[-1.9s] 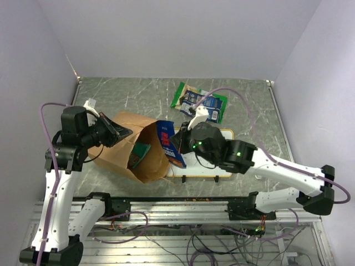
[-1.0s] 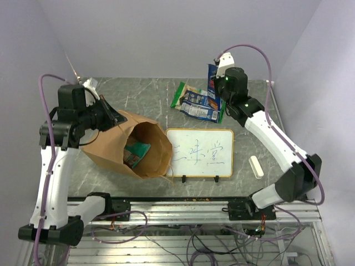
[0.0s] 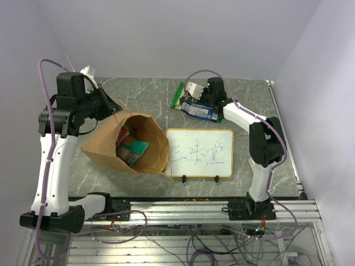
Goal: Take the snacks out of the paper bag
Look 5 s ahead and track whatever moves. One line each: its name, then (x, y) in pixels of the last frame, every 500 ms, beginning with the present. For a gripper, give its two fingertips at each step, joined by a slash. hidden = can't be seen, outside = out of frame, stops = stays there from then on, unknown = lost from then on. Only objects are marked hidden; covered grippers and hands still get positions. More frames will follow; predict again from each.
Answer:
teal snack pouch: (133, 151) (133, 151) (133, 151) (134, 152) (135, 153) (135, 153) hidden hidden (139, 150) (140, 150) (142, 151)
small red snack packet: (121, 136) (121, 136) (122, 136) (123, 137) hidden hidden hidden hidden hidden hidden (135, 142)
robot's left gripper: (121, 108)/(121, 107) (121, 107)/(121, 107) (120, 110)/(121, 110) (122, 115)/(122, 115) (125, 123)/(125, 122) (125, 127)/(125, 127) (126, 134)/(126, 133) (126, 133)/(127, 133) (123, 134)/(123, 134) stops
robot's right gripper: (207, 95)/(207, 95) (198, 100)/(198, 100) (193, 109)/(194, 106) (193, 101)/(200, 93) (162, 144)/(164, 131) (152, 166)/(147, 153) (143, 161)/(136, 151) (139, 159)/(134, 151) (137, 149)/(137, 149) (145, 149)/(145, 149) (152, 149)/(152, 149)

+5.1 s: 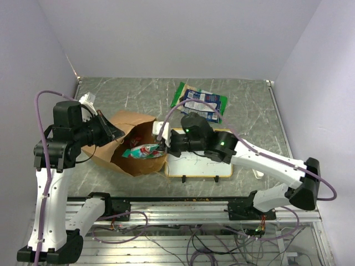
brown paper bag: (126, 143) (127, 142) (128, 141) (127, 141) (126, 140) (126, 140) (127, 141) (128, 142) (131, 145) (132, 149) (132, 152)
teal snack pouch: (143, 151) (172, 117) (202, 86) hidden (193, 99) (194, 101) stops
robot's left gripper: (123, 132)/(124, 132) (119, 132)/(119, 131) (120, 130)/(120, 130) (118, 129)/(118, 129) (117, 128)/(117, 128) (117, 129)/(118, 129) (120, 129)/(120, 129) (123, 126)/(123, 126) (123, 139)/(123, 139) (122, 147)/(122, 147) (125, 147)/(125, 147)
robot's right gripper: (156, 147)/(156, 147) (173, 128)/(173, 128) (205, 87)/(205, 87) (212, 87)/(212, 87) (200, 99)/(200, 99) (193, 95)/(195, 96) (180, 90)/(193, 93) (180, 93)/(196, 94) (163, 128)/(176, 120) (151, 175)/(153, 163) (140, 175)/(140, 171)

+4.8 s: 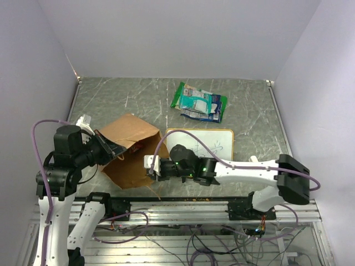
robot's left gripper: (125, 147)/(125, 147) (129, 149)/(129, 149) (127, 146)/(127, 146) (127, 143)/(128, 143) (126, 141)/(127, 141) (123, 143)/(124, 143) (123, 143)/(123, 143) (122, 141)/(122, 141) (125, 142)/(125, 142) (123, 142)/(123, 142) (121, 140)/(122, 139)
robot's right gripper: (145, 174)/(145, 169) (132, 190)/(130, 185) (138, 168)/(138, 158) (137, 157)/(136, 145) (129, 151)/(128, 142) (130, 147)/(130, 147) (134, 150)/(134, 150) (127, 157)/(127, 147) (122, 151)/(121, 140) (127, 139)/(127, 138) (129, 146)/(129, 145)

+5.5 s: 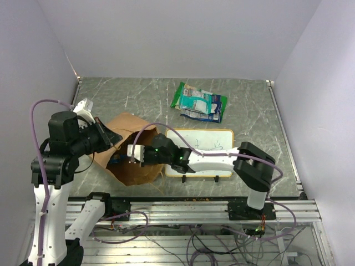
small red snack packet: (131, 157) (144, 153) (176, 109) (192, 87) hidden hidden hidden (205, 106) stops
robot's left gripper: (121, 136)/(121, 135) (121, 132)/(121, 131) (120, 132)/(120, 132) (120, 132)/(120, 132) (121, 131)/(121, 131) (120, 133)/(121, 133) (122, 136)/(122, 136) (120, 143)/(120, 142) (121, 152)/(121, 152) (125, 146)/(125, 146) (126, 144)/(126, 144)
robot's right gripper: (134, 155)/(134, 154) (142, 151)/(142, 150) (172, 106)/(173, 105) (204, 91)/(205, 91) (205, 93)/(205, 93) (198, 96)/(206, 93) (194, 94)/(210, 90) (169, 140)/(178, 125) (145, 166)/(145, 157) (123, 165)/(123, 156) (117, 167)/(117, 154)

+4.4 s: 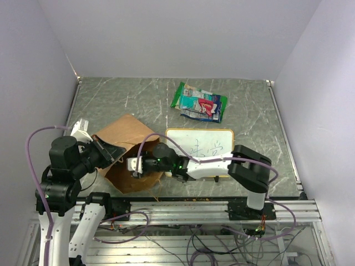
blue M&M's packet: hidden hidden hidden hidden (125, 161) (135, 153) (150, 142) (167, 126) (192, 85) (198, 93) (194, 95)
robot's left gripper: (124, 148)/(125, 147) (125, 145)/(126, 145) (126, 145)/(127, 145) (122, 147)/(122, 146) (119, 141)/(119, 141) (119, 139)/(120, 138) (122, 134)/(122, 134) stops
robot's right gripper: (127, 166)/(126, 158) (119, 167)/(119, 154) (112, 163)/(112, 153) (112, 156)/(112, 156) (127, 155)/(127, 155) (134, 153)/(134, 153) (150, 153)/(150, 153) (172, 128)/(172, 128) (197, 90)/(197, 90) (205, 94)/(205, 94) (195, 96)/(195, 96)

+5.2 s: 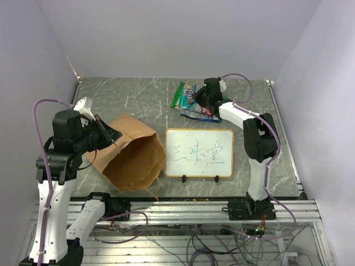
brown paper bag: (128, 153) (128, 153) (129, 154) (131, 155) (131, 154) (130, 154) (129, 154) (128, 152) (127, 148) (128, 145) (129, 146)
robot's left gripper: (121, 132)/(121, 132) (122, 135)/(122, 135) (125, 140)/(125, 139) (123, 153)/(123, 152) (124, 152)/(124, 151) (124, 147)/(124, 147) (124, 145)/(124, 145) (126, 144)/(126, 144) (123, 143)/(123, 143) (118, 143)/(118, 142) (115, 143)/(116, 143)
robot's right gripper: (193, 96)/(195, 97) (199, 91)/(206, 95) (176, 123)/(184, 120) (153, 178)/(154, 166) (132, 171)/(132, 161) (119, 167)/(118, 156) (115, 160)/(115, 144) (112, 154)/(113, 137) (112, 146)/(113, 135) (115, 139)/(115, 138) (118, 136)/(118, 136)

